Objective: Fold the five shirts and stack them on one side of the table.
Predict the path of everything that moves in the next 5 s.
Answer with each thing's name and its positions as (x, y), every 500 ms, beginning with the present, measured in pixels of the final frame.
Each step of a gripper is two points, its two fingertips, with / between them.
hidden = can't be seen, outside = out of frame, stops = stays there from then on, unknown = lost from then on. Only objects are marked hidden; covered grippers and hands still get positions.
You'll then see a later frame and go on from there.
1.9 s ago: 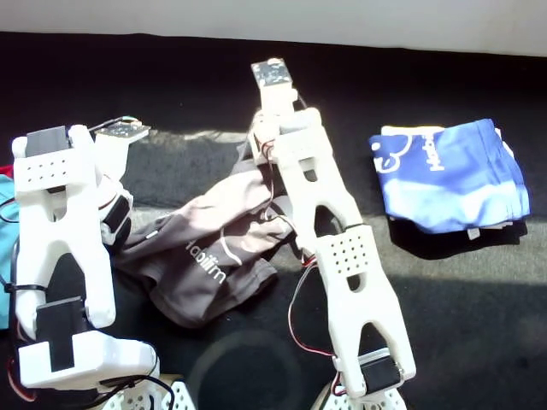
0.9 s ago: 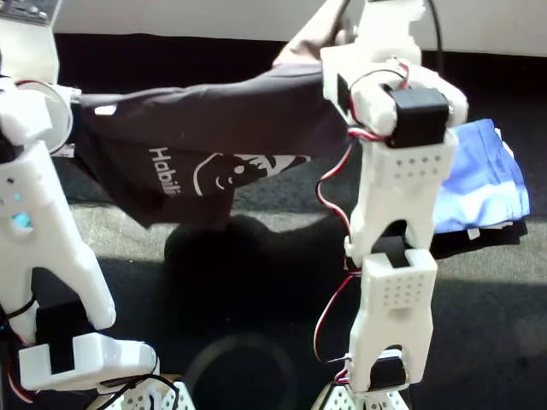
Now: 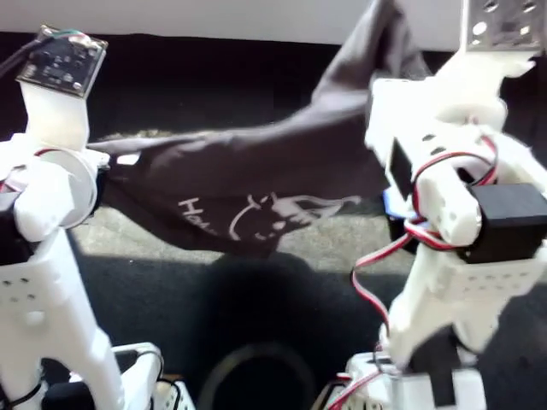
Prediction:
dark gray printed T-shirt: (269, 167) (244, 218) (239, 255) stops
left gripper: (81, 149)/(86, 150) (86, 173)/(91, 175) (118, 258)/(122, 261) stops
right gripper: (406, 88)/(413, 89) (366, 204)/(372, 204) (346, 277)/(352, 276) (345, 271)/(357, 269) (344, 266)/(363, 261) (344, 261)/(366, 256) (332, 257)/(357, 247) (313, 278)/(334, 265) (313, 278)/(336, 265) (304, 297)/(323, 284) (315, 292)/(332, 281)

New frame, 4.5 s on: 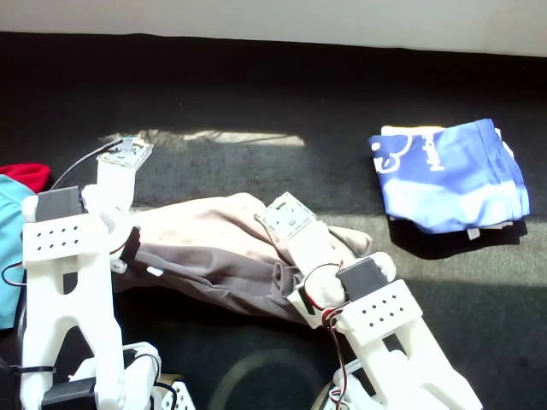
dark gray printed T-shirt: (242, 257) (243, 257) (244, 257) (244, 257) (244, 257) (244, 257) (249, 247) (250, 207) (252, 172) (247, 183) (280, 205)
left gripper: (118, 257)/(122, 260) (118, 257)/(122, 260) (118, 257)/(122, 260) (118, 257)/(122, 260) (118, 257)/(122, 260) (118, 257)/(122, 260) (109, 230)/(114, 233) (81, 176)/(86, 178) (38, 122)/(44, 125) (0, 155)/(5, 156) (3, 150)/(10, 152)
right gripper: (304, 297)/(323, 284) (315, 292)/(332, 281) (312, 292)/(329, 280) (309, 298)/(324, 286) (312, 300)/(320, 294) (314, 300)/(318, 296) (345, 235)/(351, 232) (391, 132)/(398, 130) (457, 66)/(467, 62) (491, 56)/(503, 54) (542, 62)/(545, 60)

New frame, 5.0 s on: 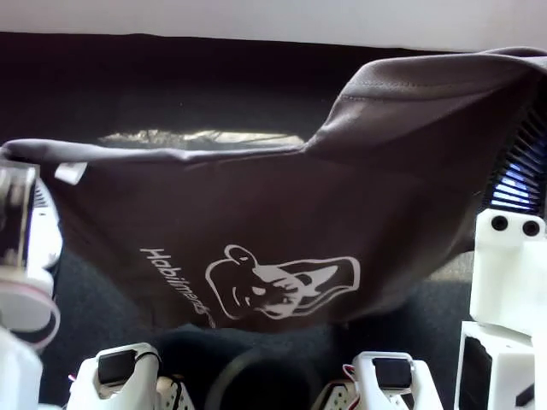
dark gray printed T-shirt: (280, 205) (269, 205) (259, 205) (250, 186) (246, 178) (248, 174) (243, 184) (242, 206) (246, 207) (249, 216) (252, 227)
left gripper: (3, 150)/(10, 152) (15, 138)/(22, 140) (27, 125)/(34, 127) (65, 89)/(71, 91) (87, 78)/(92, 80) (94, 78)/(99, 79) (95, 87)/(100, 89) (115, 127)/(119, 128) (109, 131)/(113, 134) (105, 159)/(109, 161) (104, 186)/(108, 189)
right gripper: (542, 62)/(545, 60) (503, 46)/(511, 44) (465, 31)/(475, 28) (394, 21)/(403, 19) (364, 30)/(371, 28) (352, 15)/(359, 13) (336, 56)/(342, 53) (328, 102)/(333, 99) (342, 99)/(347, 97) (351, 109)/(356, 107) (357, 149)/(362, 147)

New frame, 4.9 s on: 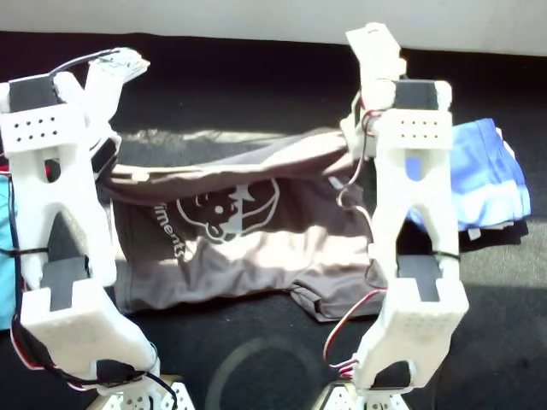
dark gray printed T-shirt: (251, 225) (253, 231) (255, 237) (255, 239) (254, 241) (253, 243) (251, 244) (250, 242) (248, 234) (246, 222) (244, 217)
left gripper: (102, 175)/(106, 179) (114, 229)/(118, 232) (127, 284)/(131, 286) (124, 288)/(128, 290) (117, 285)/(135, 296) (104, 258)/(129, 274) (107, 221)/(129, 232) (125, 217)/(147, 224) (112, 209)/(131, 214) (100, 180)/(120, 186) (103, 176)/(115, 179)
right gripper: (356, 137)/(361, 134) (362, 201)/(367, 198) (368, 265)/(373, 262) (373, 278)/(379, 276) (369, 299)/(385, 291) (366, 283)/(390, 272) (350, 232)/(375, 224) (322, 214)/(343, 207) (316, 199)/(333, 192) (317, 186)/(330, 180) (314, 180)/(322, 177)

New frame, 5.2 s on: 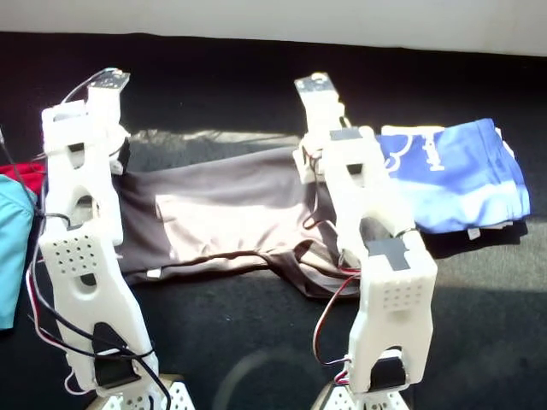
left gripper: (108, 180)/(115, 183) (92, 183)/(99, 185) (56, 161)/(67, 162) (50, 175)/(62, 177) (107, 242)/(117, 243) (122, 270)/(131, 272) (126, 275)/(135, 277) stops
right gripper: (312, 179)/(318, 178) (326, 183)/(332, 181) (327, 166)/(339, 162) (338, 186)/(350, 183) (325, 244)/(337, 240) (322, 265)/(334, 260) (318, 272)/(330, 266) (314, 276)/(325, 270) (320, 275)/(331, 269) (324, 277)/(334, 272) (308, 291)/(316, 284)

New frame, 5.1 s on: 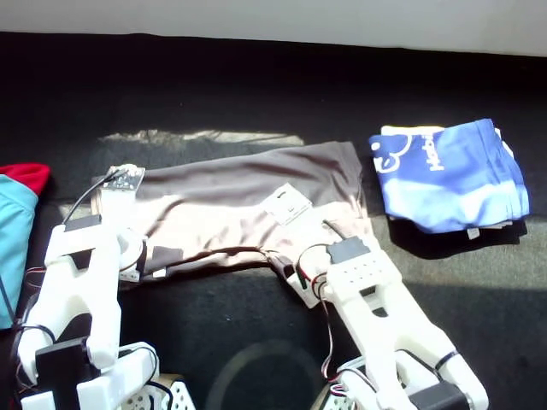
right gripper: (303, 294)/(312, 287) (298, 272)/(307, 266) (319, 247)/(328, 242) (345, 251)/(354, 248) (357, 261)/(367, 259) (355, 266)/(364, 264) (347, 266)/(356, 264) (351, 268)/(357, 267) (364, 256)/(370, 255) (367, 249)/(373, 248) (353, 246)/(366, 244)

